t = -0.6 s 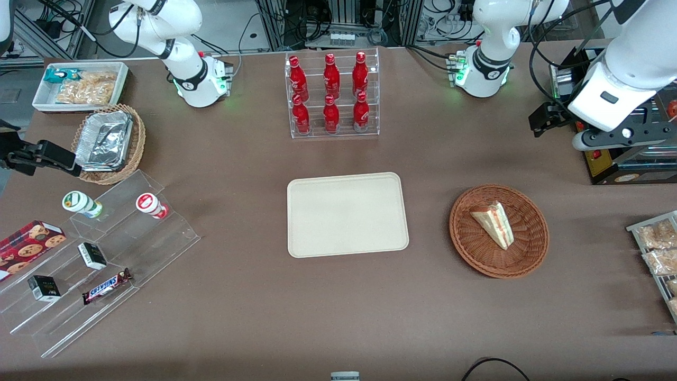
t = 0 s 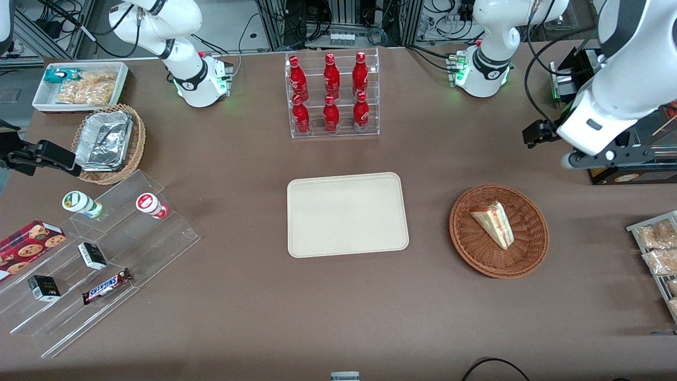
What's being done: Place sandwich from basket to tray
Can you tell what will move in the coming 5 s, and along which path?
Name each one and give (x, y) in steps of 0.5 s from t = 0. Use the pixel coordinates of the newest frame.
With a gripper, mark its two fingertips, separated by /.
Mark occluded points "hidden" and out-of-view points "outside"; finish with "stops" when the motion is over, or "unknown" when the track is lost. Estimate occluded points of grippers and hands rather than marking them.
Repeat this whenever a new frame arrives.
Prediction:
triangular sandwich: (494, 224) (494, 224) (494, 224) (494, 224) (494, 224) (494, 224) (494, 224) (493, 226) (460, 221) (405, 211) (365, 212)
gripper: (530, 145)/(574, 141) (519, 189)/(553, 182) (502, 210)/(526, 194) (490, 221)/(512, 204) (491, 225)/(512, 207) (493, 224)/(515, 206) (485, 225)/(505, 206) (487, 222)/(497, 213) (480, 222)/(484, 219) (405, 196)/(410, 195) (362, 196)/(367, 195)

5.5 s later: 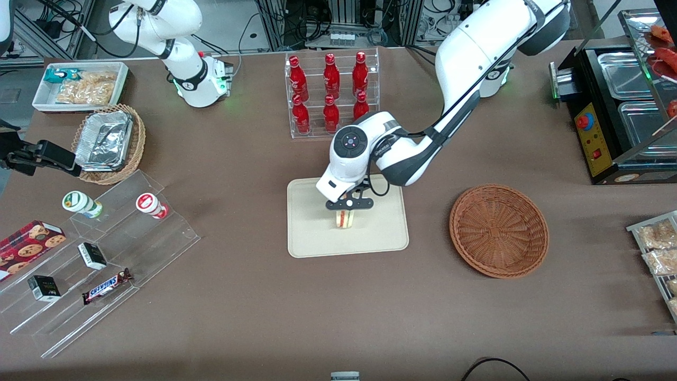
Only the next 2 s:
gripper: (343, 194)/(348, 194) (339, 203)/(359, 201) (347, 220)/(378, 215) (421, 210)/(457, 202) (508, 175)/(549, 168)

